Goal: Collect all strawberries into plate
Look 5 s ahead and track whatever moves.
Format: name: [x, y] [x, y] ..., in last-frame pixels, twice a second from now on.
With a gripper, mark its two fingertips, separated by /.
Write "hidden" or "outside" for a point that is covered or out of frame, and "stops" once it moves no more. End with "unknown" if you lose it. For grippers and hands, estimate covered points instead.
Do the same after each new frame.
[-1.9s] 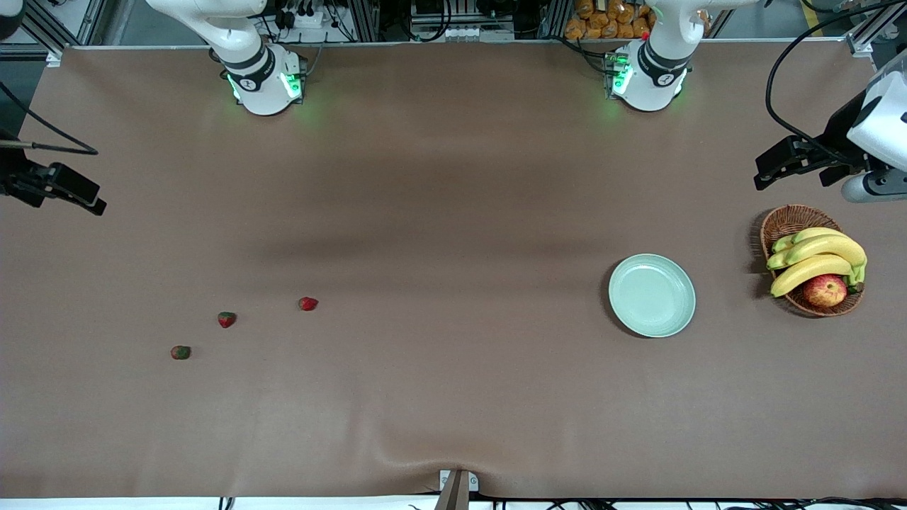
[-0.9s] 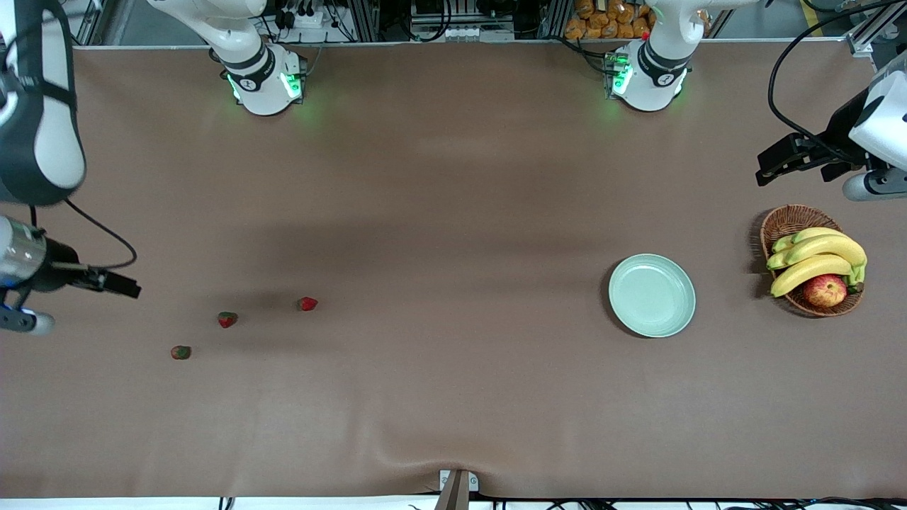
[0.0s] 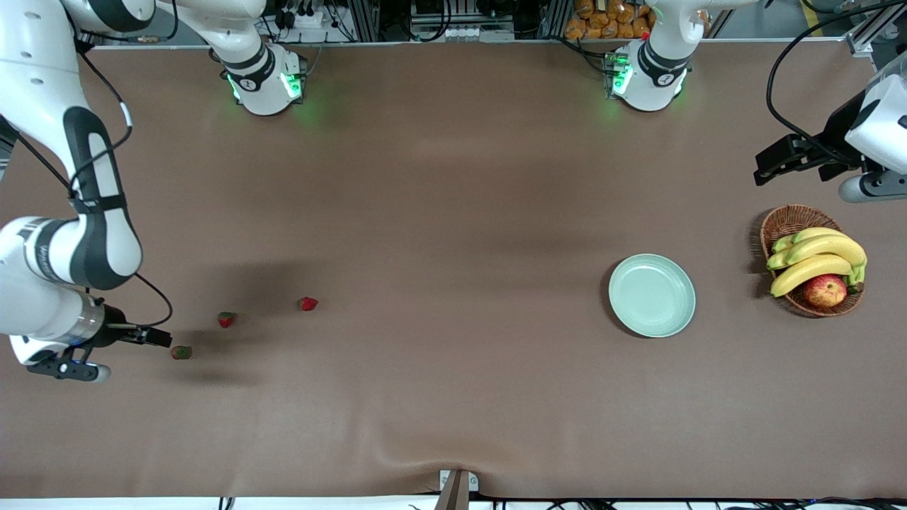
robot's left gripper: [758, 181]/[818, 176] [754, 190]/[812, 185] [734, 214]/[790, 210] [720, 214]/[776, 212] [699, 212]/[755, 209] [696, 215]/[751, 211] [692, 217]/[746, 213] [686, 221]/[738, 216] [677, 225]/[729, 220] [676, 227]/[727, 222] [656, 239]/[706, 233]
robot's right gripper: [127, 336]/[167, 342] [146, 352]/[182, 355] [157, 353]/[187, 354] [171, 352]/[187, 352] [178, 350]/[192, 350] [202, 354]/[216, 355] [269, 353]/[281, 358] [352, 336]/[364, 344] [434, 314]/[444, 322] [494, 287]/[505, 295] [518, 270]/[528, 276]

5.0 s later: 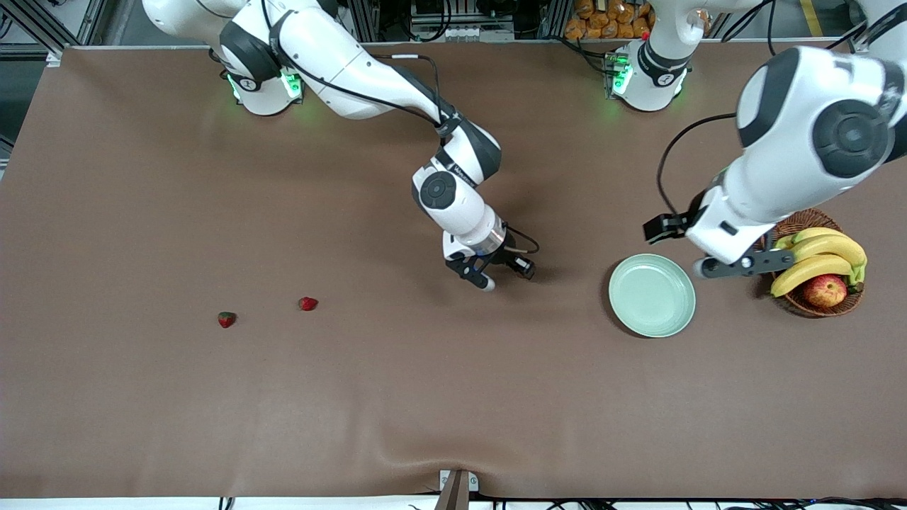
red strawberry: [308, 303] [308, 303] [308, 303] [308, 303] hidden [308, 303] hidden hidden hidden [340, 316] [360, 315]
robot's left gripper: [653, 240]/[702, 234] [614, 265]/[659, 256] [563, 281]/[604, 266] [509, 285]/[543, 265] [499, 284]/[530, 266] [497, 277]/[523, 262] [499, 273]/[516, 263] [517, 283]/[529, 277] [599, 288]/[612, 282] [626, 293]/[640, 289] [641, 301]/[657, 296]
robot's right gripper: [518, 269]/[530, 275] [505, 262]/[534, 278] [457, 283]/[487, 303] [368, 295]/[403, 313] [305, 310]/[343, 321] [283, 309]/[320, 317] [285, 303]/[316, 309] [292, 301]/[315, 306] [296, 304]/[309, 307] [318, 312]/[330, 316] [357, 311]/[368, 317]

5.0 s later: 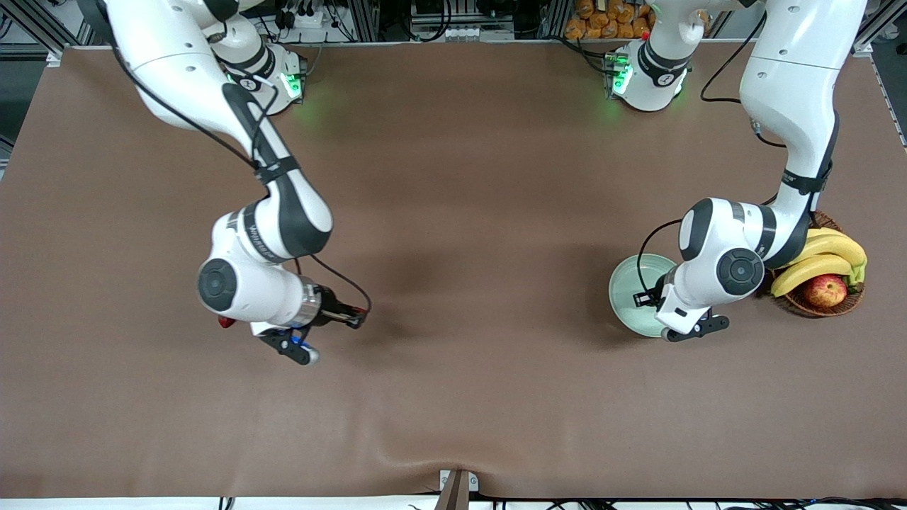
red strawberry: [360, 315] hidden hidden [526, 268] [530, 269] [536, 272] hidden hidden hidden hidden hidden
robot's left gripper: [642, 300]/[656, 296] [638, 306]/[675, 296] [602, 299]/[638, 286] [573, 295]/[607, 280] [563, 294]/[596, 278] [551, 290]/[583, 272] [530, 287]/[556, 263] [526, 281]/[546, 259] [533, 280]/[548, 263] [538, 284]/[546, 275] [580, 293]/[590, 285]
robot's right gripper: [352, 311]/[363, 317] [410, 310]/[421, 317] [473, 291]/[483, 299] [518, 266]/[527, 273] [519, 261]/[536, 273] [482, 276]/[511, 294] [410, 292]/[443, 308] [320, 313]/[356, 327] [235, 314]/[273, 324] [194, 316]/[233, 322] [193, 317]/[227, 322]

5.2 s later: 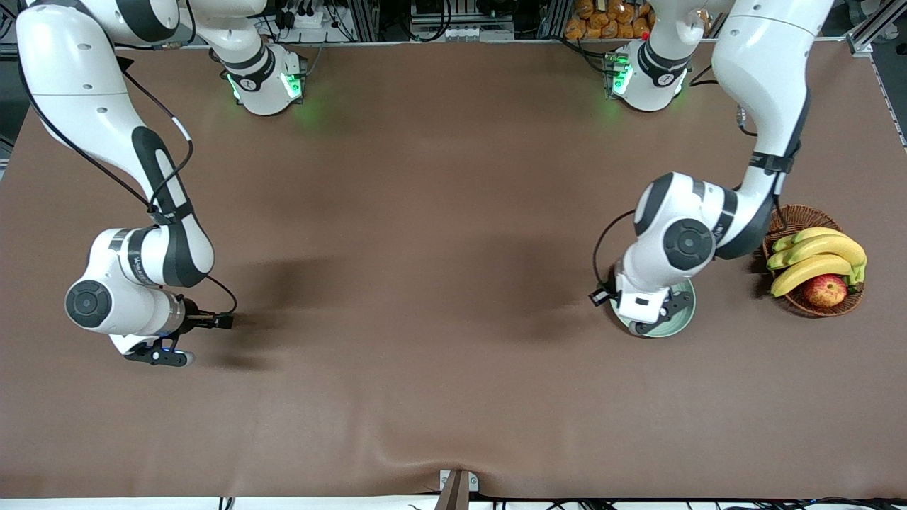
red strawberry with green top: hidden hidden [229, 322] [251, 330] [306, 330] [388, 314] [470, 297] [524, 288] [548, 285] [564, 283] hidden
robot's left gripper: [600, 296]/[611, 289] [639, 301]/[651, 296] [649, 302]/[668, 295] [640, 302]/[678, 291] [626, 297]/[665, 286] [622, 292]/[660, 281] [632, 294]/[669, 282] [625, 291]/[661, 279] [613, 291]/[649, 278] [578, 291]/[611, 274] [550, 293]/[580, 276]
robot's right gripper: [194, 318]/[227, 322] [209, 315]/[234, 318] [219, 316]/[231, 317] [240, 328]/[251, 330] [303, 321]/[314, 327] [401, 305]/[410, 313] [482, 294]/[490, 302] [525, 272]/[533, 278] [515, 267]/[537, 286] [471, 287]/[496, 313] [409, 303]/[436, 331]

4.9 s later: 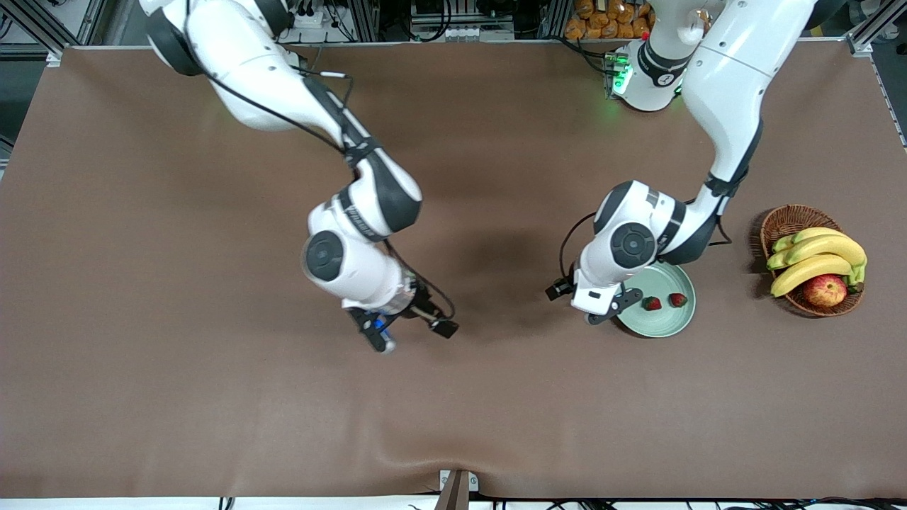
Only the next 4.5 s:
robot's left gripper: [556, 293]/[587, 276] [544, 291]/[570, 276] [551, 289]/[566, 281] [569, 304]/[579, 298] [627, 305]/[639, 300] [632, 303]/[653, 294] [658, 295]/[698, 278] [693, 254]/[744, 235] [718, 216]/[780, 205] [783, 186]/[844, 183]
robot's right gripper: [429, 299]/[454, 327] [325, 309]/[355, 333] [209, 306]/[245, 324] [113, 243]/[161, 259] [77, 219]/[131, 229] [61, 202]/[118, 211] [66, 192]/[123, 200] [33, 195]/[94, 201] stops

